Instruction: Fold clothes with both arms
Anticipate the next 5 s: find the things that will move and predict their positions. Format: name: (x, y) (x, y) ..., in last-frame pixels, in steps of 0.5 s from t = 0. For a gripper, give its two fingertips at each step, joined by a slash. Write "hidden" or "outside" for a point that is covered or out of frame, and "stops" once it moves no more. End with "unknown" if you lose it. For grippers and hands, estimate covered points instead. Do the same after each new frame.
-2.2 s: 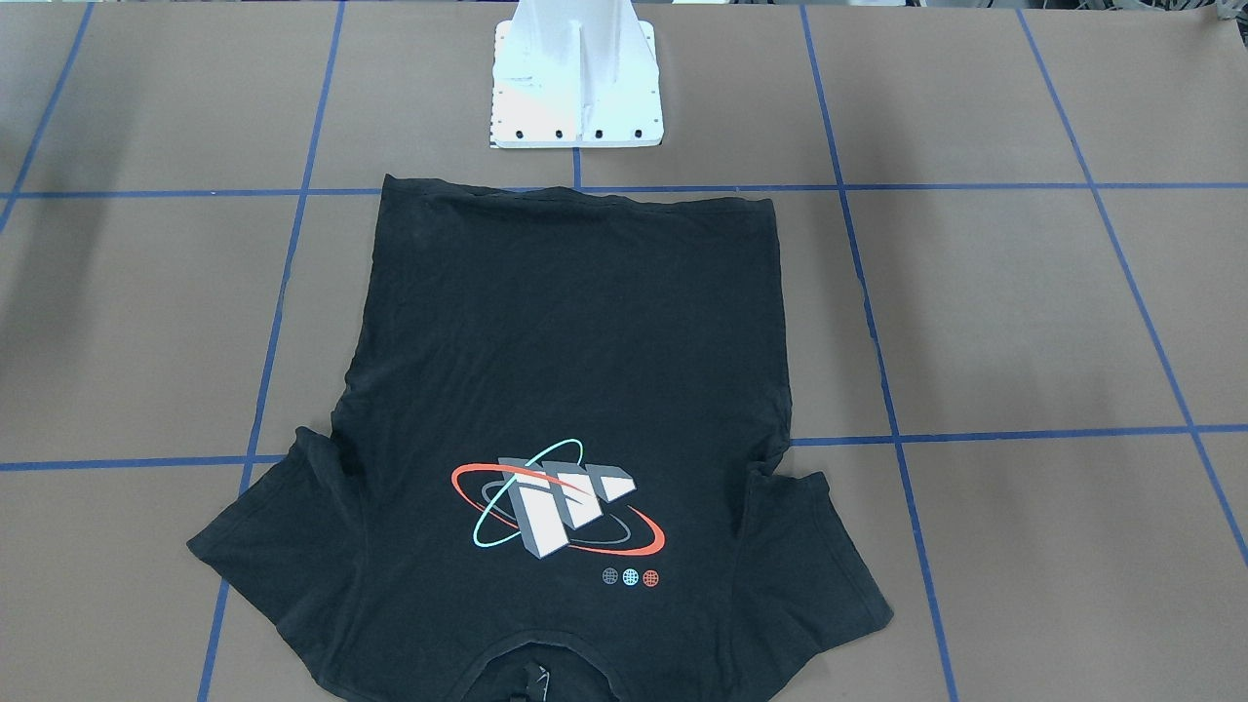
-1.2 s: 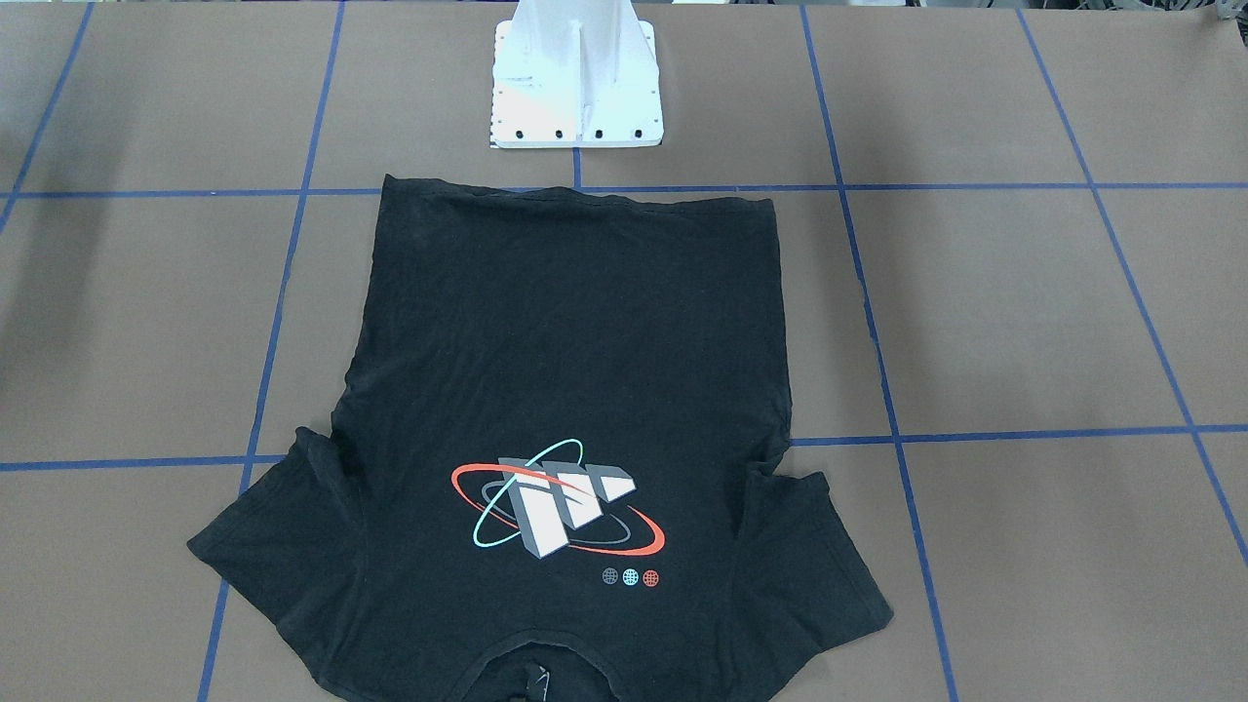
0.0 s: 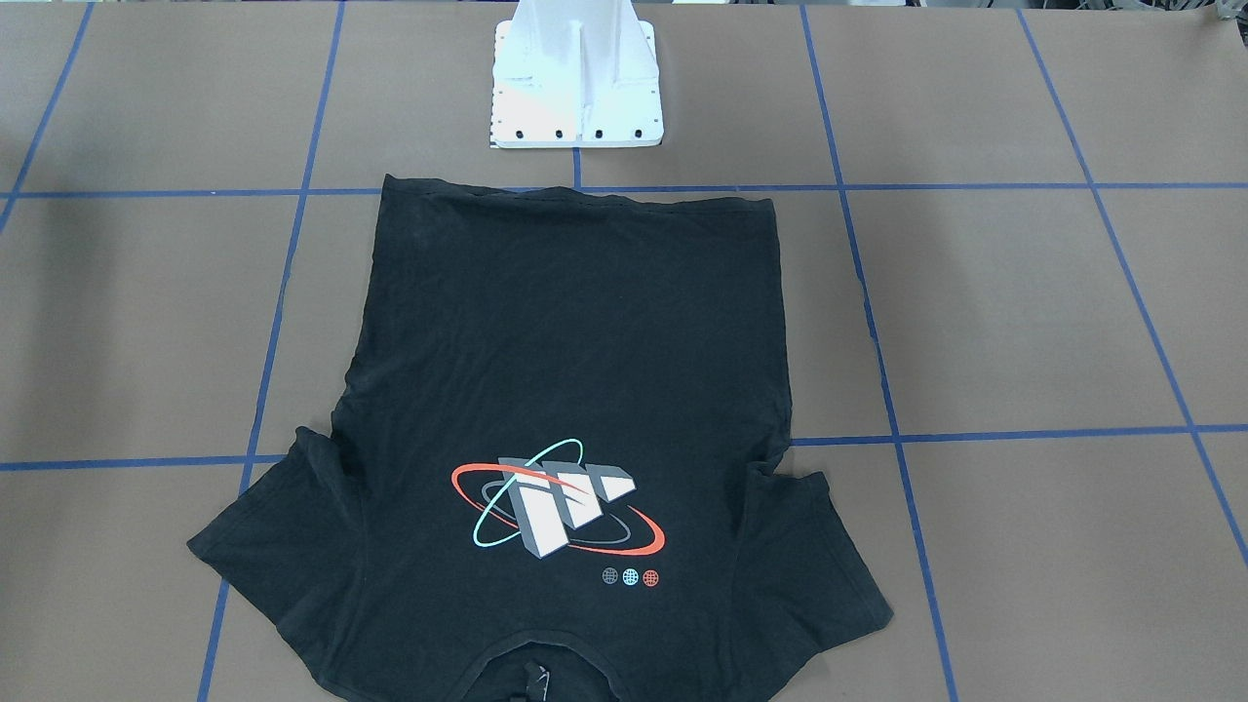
robot's left gripper: outside outside outside outside/(1246, 298) stops
robot's right gripper: outside outside (159, 495)/(77, 512) (231, 532)/(161, 543) (227, 541)/(172, 548) (217, 545)/(190, 549) (210, 548)/(210, 548) (252, 551)/(252, 551) (381, 559)/(381, 559) (436, 563)/(436, 563) (458, 553)/(455, 553)

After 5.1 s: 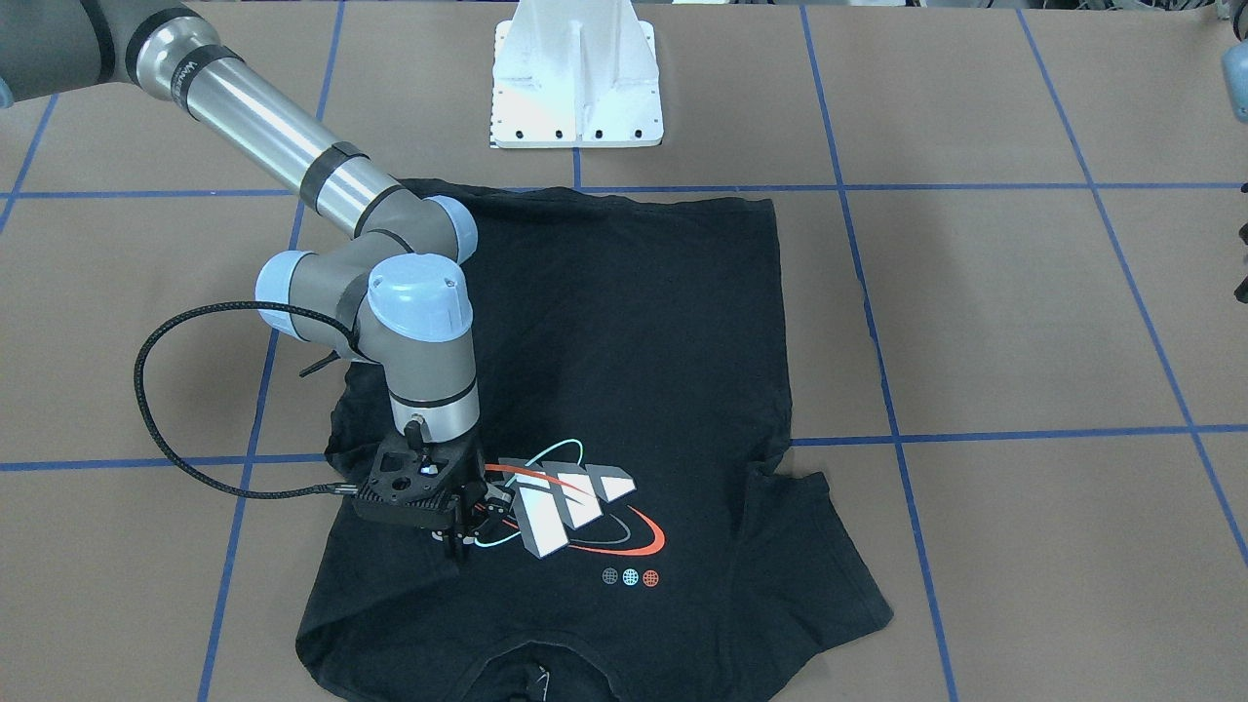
robot's left gripper: outside/(1240, 302) outside/(1178, 353) (1111, 471)/(1016, 443) (987, 548)/(905, 540) (947, 617)/(871, 621) (921, 617)/(860, 621) (910, 614)/(863, 615) (902, 615)/(871, 616) (894, 612)/(869, 613) (880, 612)/(879, 612) (873, 608)/(872, 608)
robot's right gripper: (462, 554)/(456, 553) (478, 540)/(409, 536) (296, 484)/(201, 490) outside outside stops

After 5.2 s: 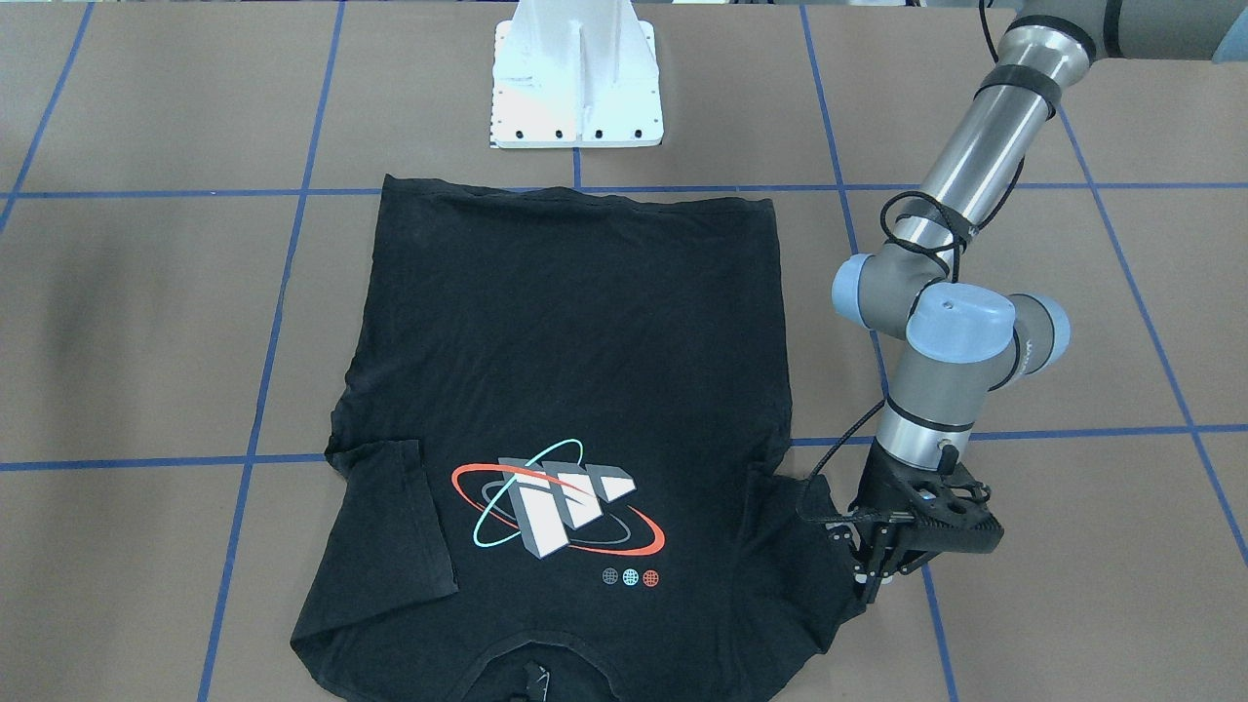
robot's left gripper: (862, 595)/(862, 595) (796, 568)/(796, 568) (701, 564)/(701, 564) (689, 552)/(666, 555) (724, 508)/(647, 501) (783, 379)/(706, 353) (817, 294)/(747, 264) (803, 259)/(738, 236) (800, 238)/(740, 219) (798, 228)/(743, 212) (780, 218)/(738, 206)
robot's right gripper: outside outside outside outside outside (60, 329)/outside (194, 230)/(116, 235) (313, 188)/(244, 187) (359, 176)/(293, 176) stops

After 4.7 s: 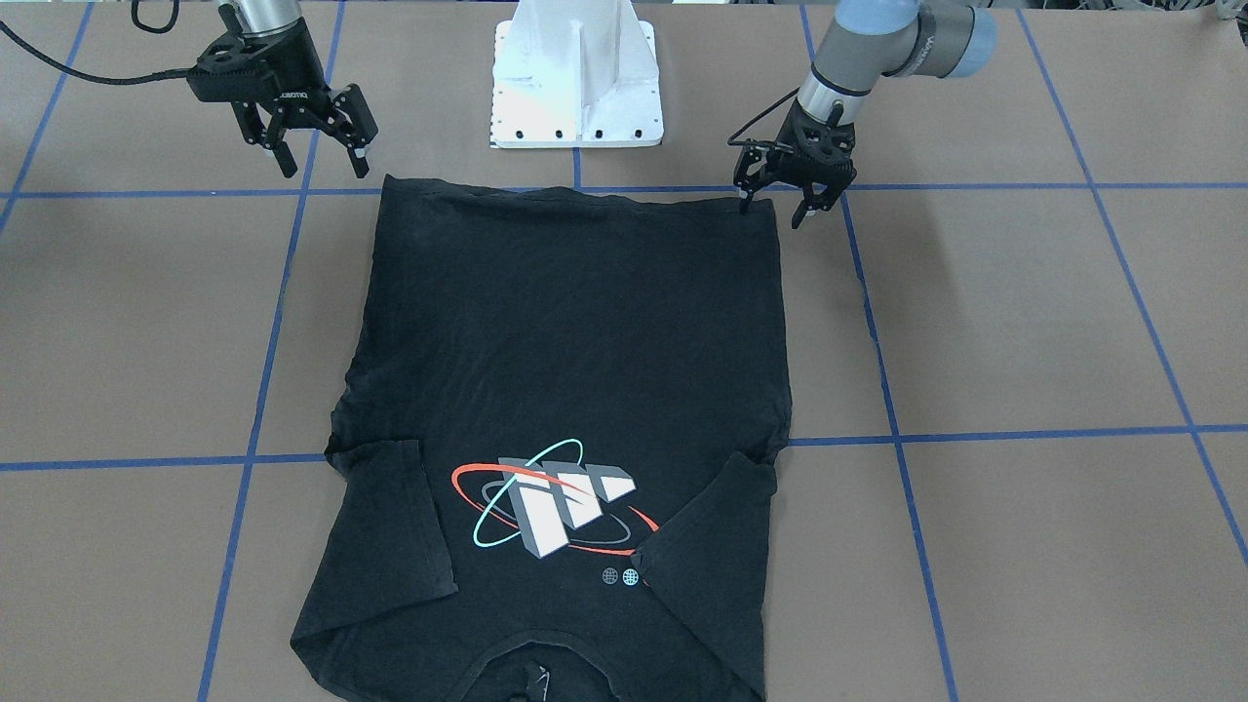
robot's left gripper: (794, 226)/(742, 211) (774, 212)/(734, 201) (773, 209)/(734, 199) (774, 209)/(738, 200) (769, 210)/(744, 204) (757, 207)/(756, 207) stops
robot's right gripper: (362, 178)/(296, 178) (362, 179)/(296, 179) (361, 180)/(295, 180) (362, 180)/(296, 179) (363, 179)/(297, 179) (362, 182)/(296, 182) (364, 190)/(300, 187) (386, 188)/(329, 183) (406, 191)/(359, 185) (411, 183)/(374, 179) (407, 182)/(377, 179)

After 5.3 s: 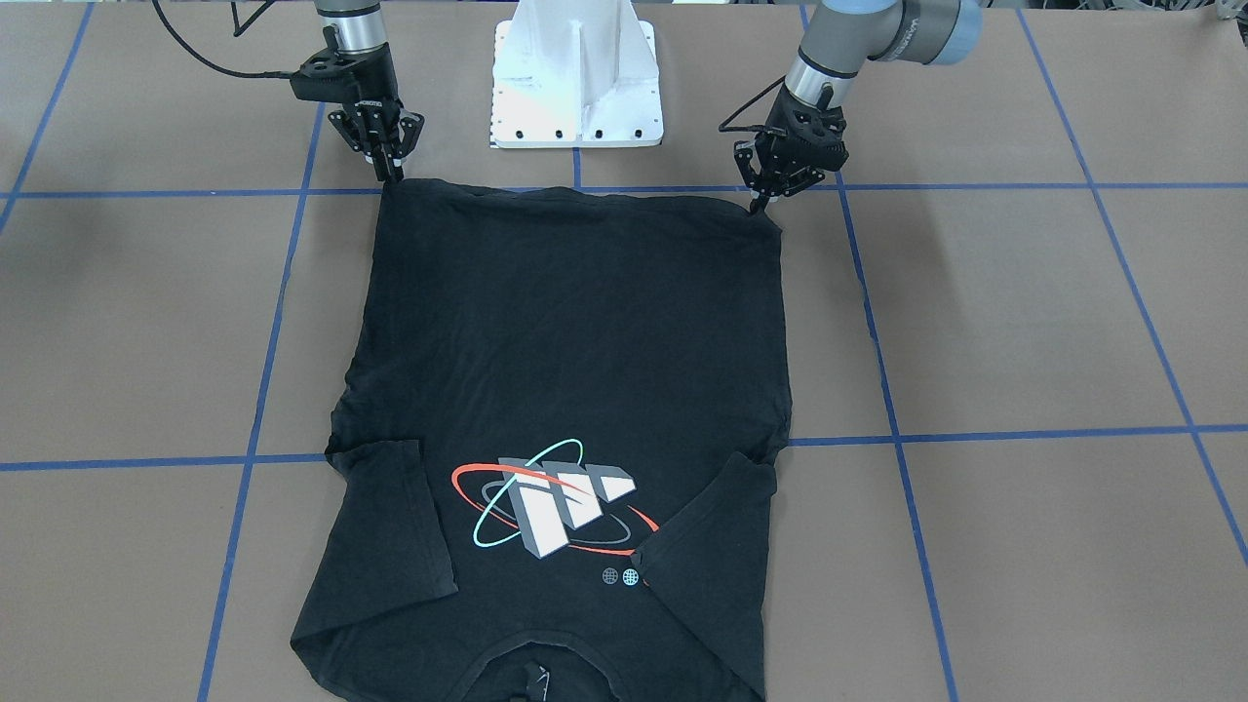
black printed T-shirt: (556, 456) (556, 456) (556, 456) (556, 452) (558, 435) (572, 378) (599, 285) (603, 320) (606, 355) (605, 374) (603, 382)
robot's left gripper: (755, 214)/(754, 214) (755, 214)/(754, 214) (755, 214)/(755, 214) (752, 206)/(751, 206) (755, 155)/(755, 155) (746, 59)/(745, 59) outside (732, 55)/(731, 54) (784, 180)/(783, 180) (813, 290)/(812, 290) (812, 401)/(812, 401)
robot's right gripper: (399, 184)/(385, 182) (399, 185)/(381, 183) (397, 184)/(390, 183) (390, 188)/(390, 188) (364, 182)/(364, 182) (390, 85)/(390, 85) outside (377, 82)/(377, 82) (355, 216)/(355, 216) (358, 295)/(357, 295) (372, 373)/(372, 373)

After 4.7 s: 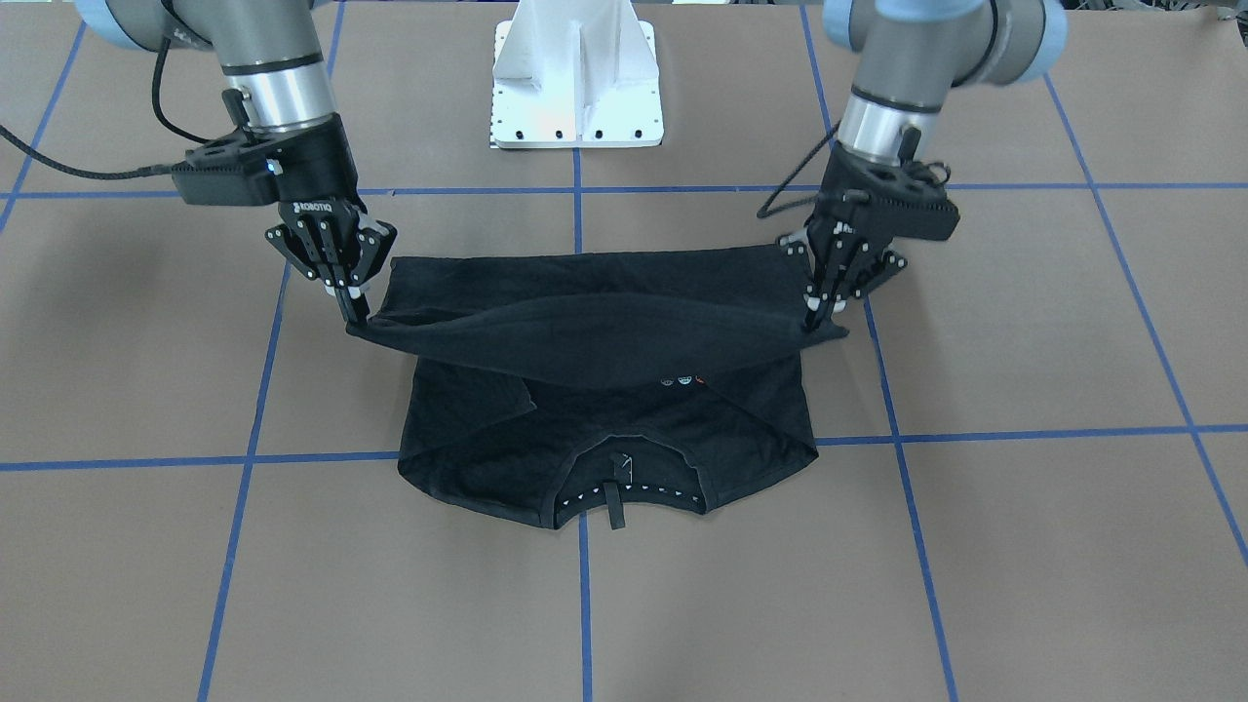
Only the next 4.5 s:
black printed T-shirt: (605, 378) (603, 383) (601, 388) (601, 391) (602, 397) (603, 405) stops
robot's left gripper: (815, 330)/(814, 330) (810, 428)/(809, 428) (817, 471)/(817, 471) (824, 481)/(824, 481) (834, 487)/(833, 487) (848, 486)/(816, 479) (892, 397)/(819, 369) (867, 314)/(807, 288) (811, 287)/(761, 269) (775, 282)/(762, 277)
robot's right gripper: (360, 320)/(359, 320) (370, 392)/(370, 392) (347, 437)/(347, 437) (344, 452)/(343, 452) (337, 457)/(337, 457) (345, 460)/(311, 453) (342, 405)/(259, 400) (337, 389)/(256, 384) stops

